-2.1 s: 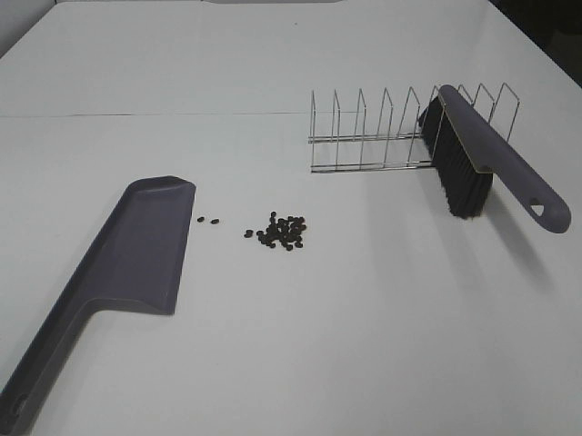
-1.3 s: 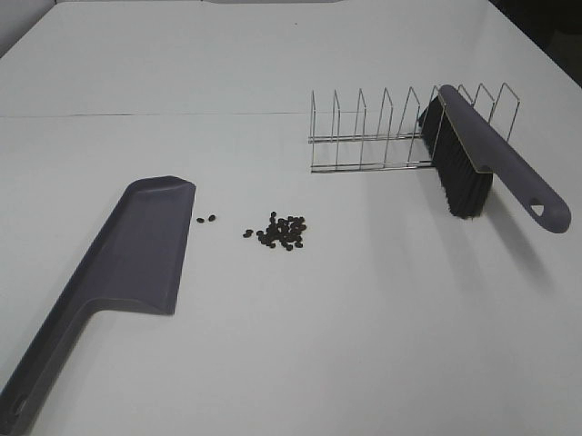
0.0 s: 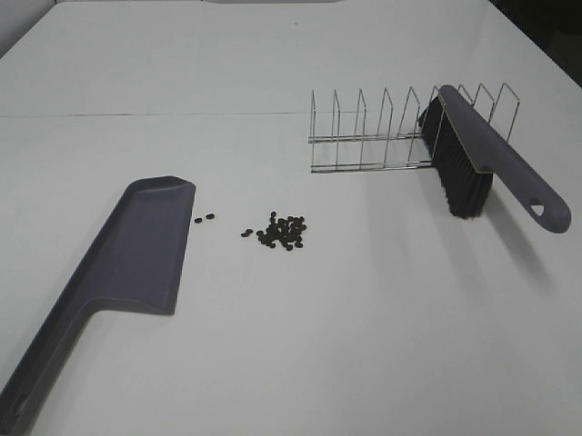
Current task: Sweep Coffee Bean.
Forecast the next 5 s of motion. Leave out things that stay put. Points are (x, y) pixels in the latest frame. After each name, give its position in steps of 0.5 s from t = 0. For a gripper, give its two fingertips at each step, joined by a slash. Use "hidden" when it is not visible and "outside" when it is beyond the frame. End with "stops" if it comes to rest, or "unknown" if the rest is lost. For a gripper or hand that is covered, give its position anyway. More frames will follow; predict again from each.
left gripper: outside outside outside outside outside outside outside (73, 334)/(7, 307) (80, 334)/(19, 311) (93, 333)/(42, 319) (90, 328)/(55, 316)

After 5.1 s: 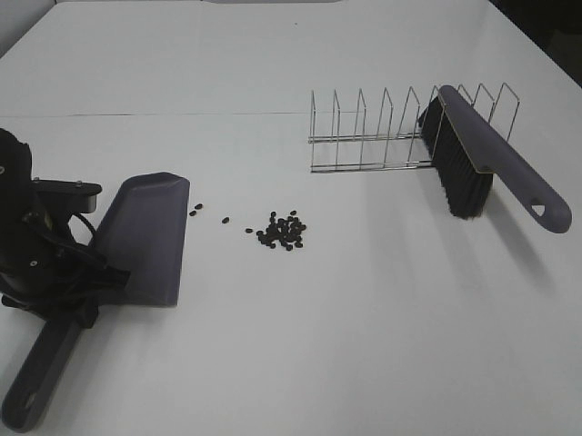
dark purple dustpan: (113, 277) (114, 275) (115, 272) (117, 269) stops
left gripper: (89, 327)/(56, 315) (87, 324)/(55, 312) (85, 322)/(55, 310) (89, 317)/(58, 306) stops
right gripper: outside outside outside outside outside outside (461, 117)/(551, 119) (449, 117)/(529, 114) (440, 145)/(513, 140) (435, 165)/(510, 156) (444, 167)/(502, 158)

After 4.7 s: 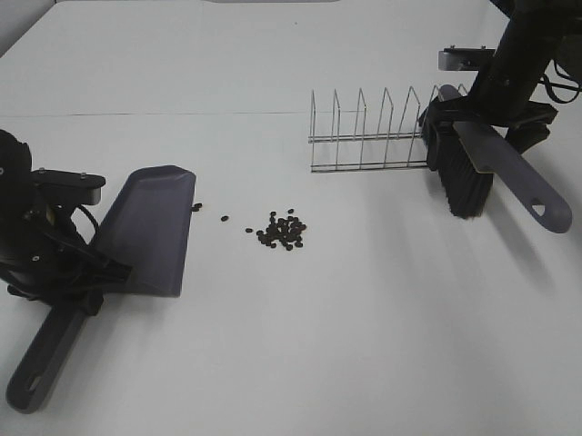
purple brush with black bristles: (483, 158) (480, 159) (480, 160) (490, 157) (512, 152) (487, 185) (448, 217) (349, 247) (231, 250) (184, 215) (236, 159)
pile of coffee beans: (280, 231) (280, 231) (280, 231) (280, 231) (280, 231) (280, 231) (280, 231) (274, 232) (194, 242) (133, 252) (132, 253)
right gripper: (434, 169)/(509, 158) (449, 167)/(498, 158) (458, 166)/(492, 159) (466, 167)/(502, 159) (488, 163)/(526, 155) (461, 190)/(499, 180) (420, 223)/(454, 212) (322, 251)/(357, 241) (211, 245)/(247, 240) (165, 218)/(201, 213) (218, 172)/(251, 162)

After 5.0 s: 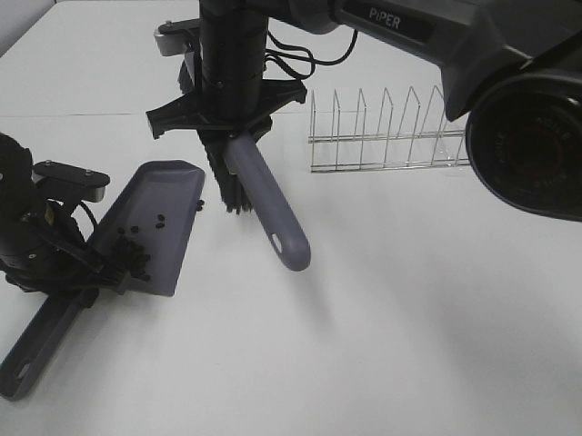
purple brush with black bristles: (236, 159) (307, 158) (277, 211) (237, 182) (196, 152) (226, 115) (377, 142) (505, 196) (533, 200) (525, 181) (506, 154)
pile of coffee beans: (132, 253) (125, 249) stops
right gripper: (218, 172)/(251, 162) (289, 170)/(320, 159) (260, 221)/(290, 209) (219, 192)/(251, 180) (177, 164)/(212, 151) (200, 125)/(238, 113) (340, 151)/(381, 140) (474, 208)/(516, 197) (510, 213)/(550, 203) (500, 194)/(538, 184) (482, 166)/(517, 157)

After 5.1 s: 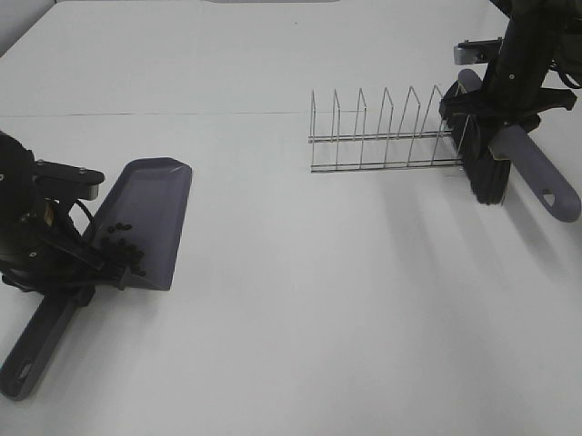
dark purple dustpan: (111, 257) (111, 257) (111, 257) (116, 257) (142, 255) (164, 243) (169, 244) stops
pile of coffee beans: (120, 250) (119, 250) (119, 250) (125, 249) (152, 247) (172, 237) (178, 239) stops
left gripper: (84, 305)/(52, 294) (83, 306)/(52, 295) (83, 306)/(51, 295) (88, 305)/(57, 294) (115, 300)/(84, 289) (139, 287)/(108, 277) (153, 302)/(96, 290) (140, 263)/(75, 250) outside outside outside
right gripper: (476, 158)/(511, 150) (471, 153)/(511, 145) (461, 137)/(520, 133) (470, 93)/(523, 95) (499, 44)/(561, 42) outside outside outside outside outside outside

